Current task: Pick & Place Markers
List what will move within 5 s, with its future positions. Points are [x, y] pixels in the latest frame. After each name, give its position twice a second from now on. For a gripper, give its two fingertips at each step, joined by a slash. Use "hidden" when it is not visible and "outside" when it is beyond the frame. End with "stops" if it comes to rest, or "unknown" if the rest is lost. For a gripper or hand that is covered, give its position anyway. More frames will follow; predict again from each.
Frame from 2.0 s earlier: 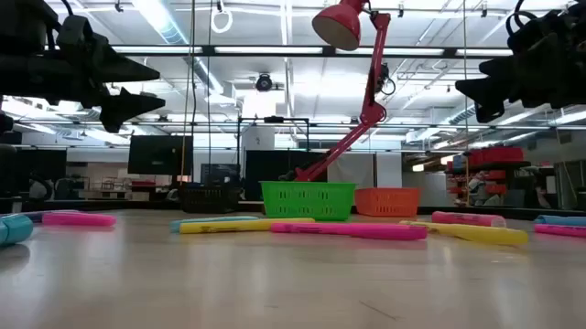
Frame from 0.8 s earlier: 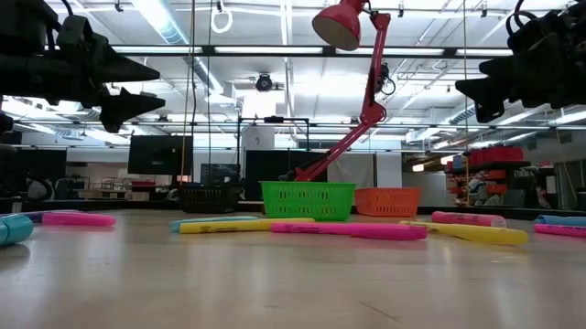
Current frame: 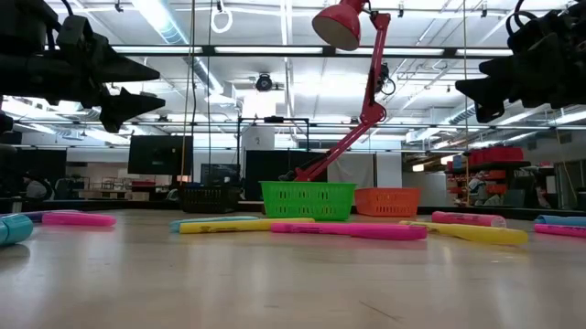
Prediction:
robot's right gripper: [478, 71]/[455, 88] [478, 71]/[455, 88] [478, 70]/[455, 84] [466, 73]/[449, 89] [444, 63]/[443, 81] [429, 14]/[435, 33] [415, 36]/[427, 53] [425, 50]/[440, 68] [491, 54]/[502, 73] [541, 40]/[537, 64] outside/[573, 68]

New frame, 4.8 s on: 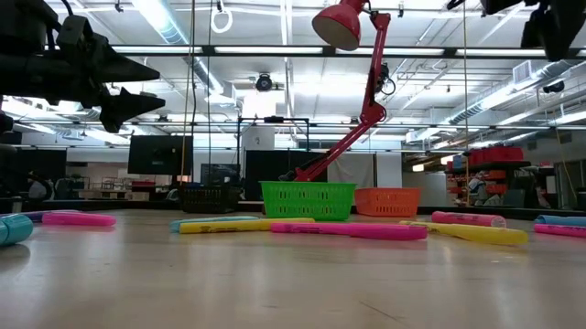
blue marker: [580, 223] [580, 223] [580, 223] [580, 223] [580, 223] [580, 223] [580, 223] [582, 223] [584, 218] [575, 150] [550, 132]
robot's right gripper: [572, 34]/[560, 61] outside outside outside outside outside/[563, 217] outside/[565, 224] outside outside [579, 156]/[573, 157] [549, 85]/[544, 89]

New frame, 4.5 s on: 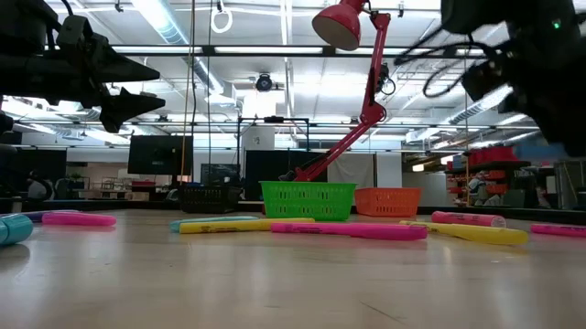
blue marker: [575, 150] [550, 132] [525, 113] [490, 107] [418, 110] [365, 119] [333, 135] [320, 139] [310, 159] hidden hidden
robot's right gripper: [579, 156]/[573, 157] [549, 85]/[544, 89] [527, 78]/[523, 82] [479, 111]/[476, 114] [410, 111]/[409, 113] [359, 119]/[358, 121] [327, 135]/[326, 135] [316, 138]/[315, 138] [303, 157]/[303, 157] [300, 188]/[300, 187] [296, 189]/[296, 188]

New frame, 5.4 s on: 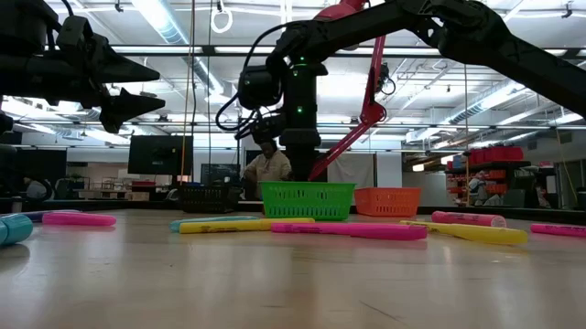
robot's right gripper: [301, 190]/[301, 188] [297, 190]/[298, 188] [290, 159]/[291, 158] [291, 134]/[291, 135] [289, 129]/[296, 132] [291, 120]/[307, 126] [362, 125]/[380, 131] [422, 145]/[442, 148] [446, 147]/[472, 151] [446, 146]/[472, 150] [443, 158]/[470, 162]

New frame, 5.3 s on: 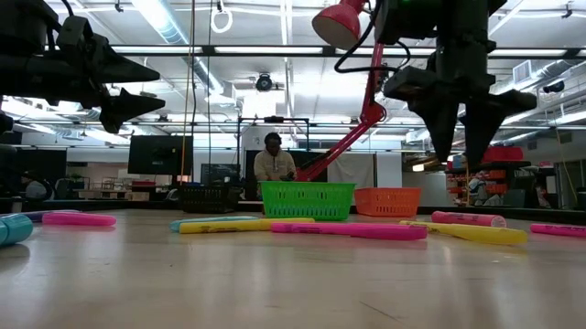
thick pinkish-red marker: [469, 220] [469, 220] [469, 220] [471, 218] [473, 215] [475, 213] [451, 180] [450, 141] [462, 99] [468, 71] [430, 90]
robot's right gripper: [443, 164]/[471, 168] [463, 201]/[493, 204] [460, 227]/[490, 229] [466, 231]/[489, 231] [477, 231]/[485, 231] [479, 219]/[484, 219] [459, 184]/[462, 184] [451, 135]/[452, 137] [476, 78]/[475, 80] [491, 72]/[488, 75] [448, 95]/[446, 97]

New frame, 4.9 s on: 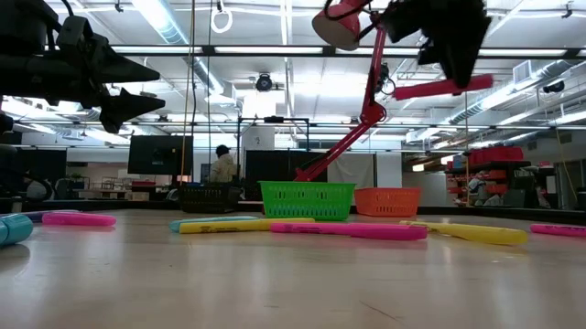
thick pinkish-red marker: [443, 88] [377, 100] [339, 115] [328, 123] [318, 130] [308, 153] hidden hidden hidden hidden hidden
robot's right gripper: [461, 90]/[459, 93] [395, 100]/[394, 102] [354, 116]/[354, 118] [342, 125]/[342, 126] [332, 127]/[332, 128] [320, 147]/[320, 148] [317, 182]/[317, 182] [316, 196]/[316, 196] [317, 196]/[316, 195] [311, 174]/[311, 175] [295, 138]/[299, 141]

